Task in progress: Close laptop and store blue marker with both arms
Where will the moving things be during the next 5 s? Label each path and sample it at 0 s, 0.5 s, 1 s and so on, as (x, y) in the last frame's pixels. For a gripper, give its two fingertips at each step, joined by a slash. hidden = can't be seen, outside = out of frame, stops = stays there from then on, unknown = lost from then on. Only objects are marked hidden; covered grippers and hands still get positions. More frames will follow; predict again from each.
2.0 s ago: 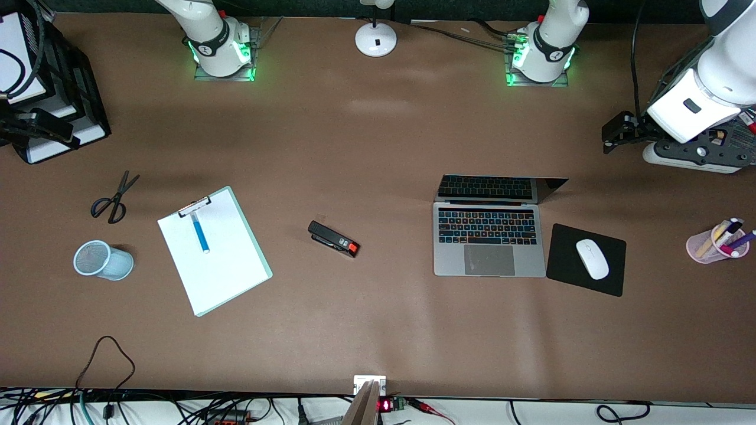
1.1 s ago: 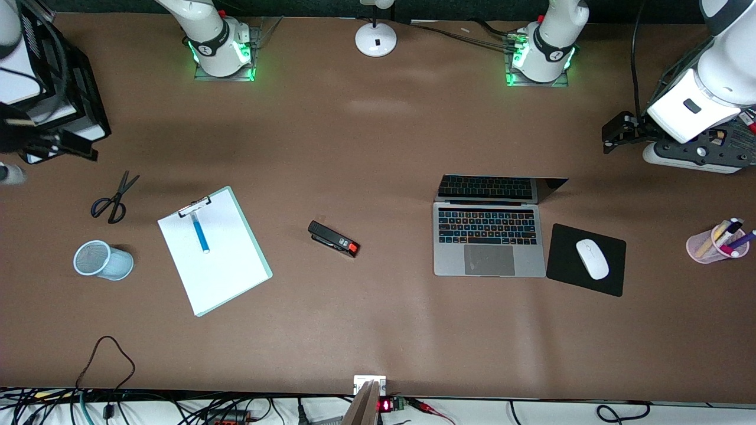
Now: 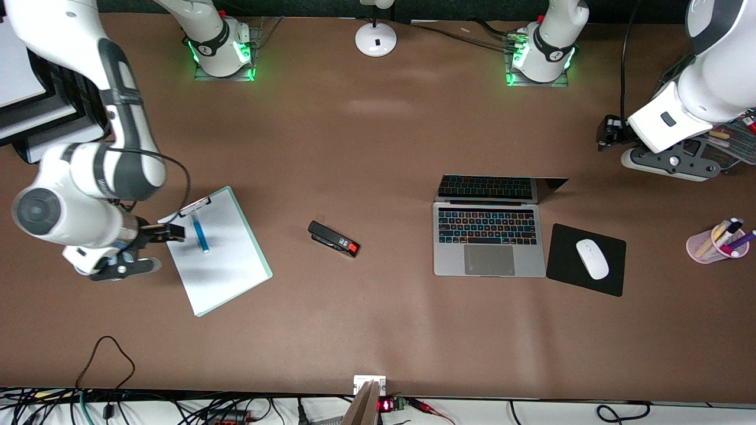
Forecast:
blue marker: (200, 233) (200, 233) (200, 233) (200, 233) (200, 233) (200, 233) (200, 233) (200, 233) (199, 233) (197, 235) (180, 239)
robot's left gripper: (599, 147)/(632, 153) (612, 146)/(612, 146) (577, 132)/(577, 132) (522, 117)/(522, 117) (506, 140)/(506, 140) (499, 154)/(500, 154) (499, 167)/(499, 167) (507, 188)/(507, 188) (507, 207)/(507, 207) (506, 227)/(506, 227) (500, 245)/(500, 245)
robot's right gripper: (145, 245)/(181, 239) (170, 250)/(202, 241) (175, 253)/(205, 244) (184, 251)/(207, 243) (190, 249)/(206, 243) (193, 248)/(207, 244) (196, 248)/(207, 244) (197, 248)/(207, 245) (199, 248)/(205, 246) (197, 254)/(202, 252) (183, 257)/(189, 254)

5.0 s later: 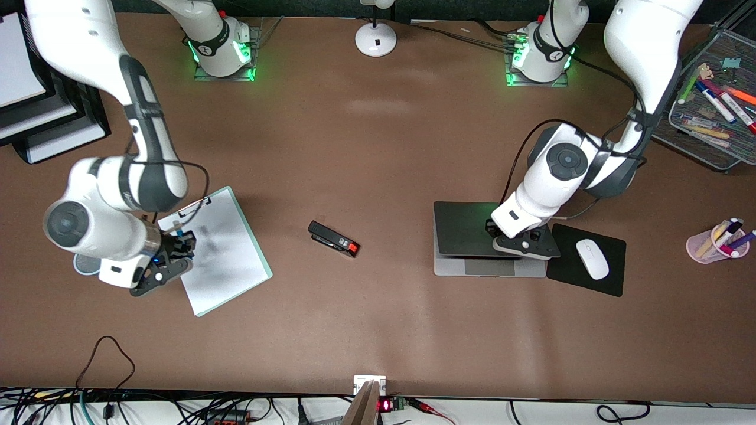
blue marker: (182, 238) (135, 243) (98, 239) (81, 238) (80, 244) (81, 249) (83, 249) (90, 252) (94, 254) (100, 258) (106, 262)
robot's left gripper: (500, 244)/(500, 244) (489, 257)/(489, 257) (481, 260)/(482, 260) (485, 263)/(485, 264) (507, 237)/(507, 237) (532, 198)/(533, 198) (555, 173)/(565, 175) (553, 164)/(592, 171) (557, 162)/(602, 170) (597, 151)/(645, 160) (608, 148)/(655, 158)
robot's right gripper: (184, 258)/(190, 254) (143, 247)/(148, 242) (110, 243)/(113, 236) (92, 243)/(95, 236) (87, 248)/(91, 242) (89, 257)/(92, 250) (90, 256)/(93, 250) (97, 255)/(101, 249) (97, 259)/(100, 253) (96, 261)/(101, 252) (62, 272)/(81, 240)

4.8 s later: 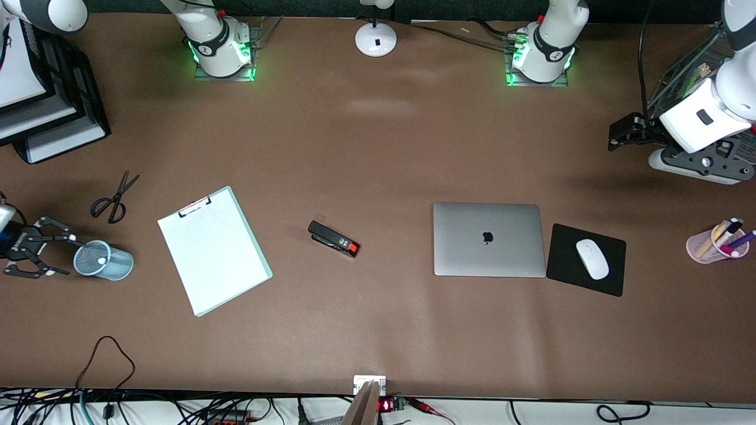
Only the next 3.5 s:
robot's right gripper: (74, 272)/(88, 248) (36, 259)/(57, 221) (35, 242)/(57, 202) (79, 232)/(105, 195) (106, 213)/(140, 190) (130, 189)/(171, 186) (48, 174)/(93, 180) (30, 162)/(76, 168)

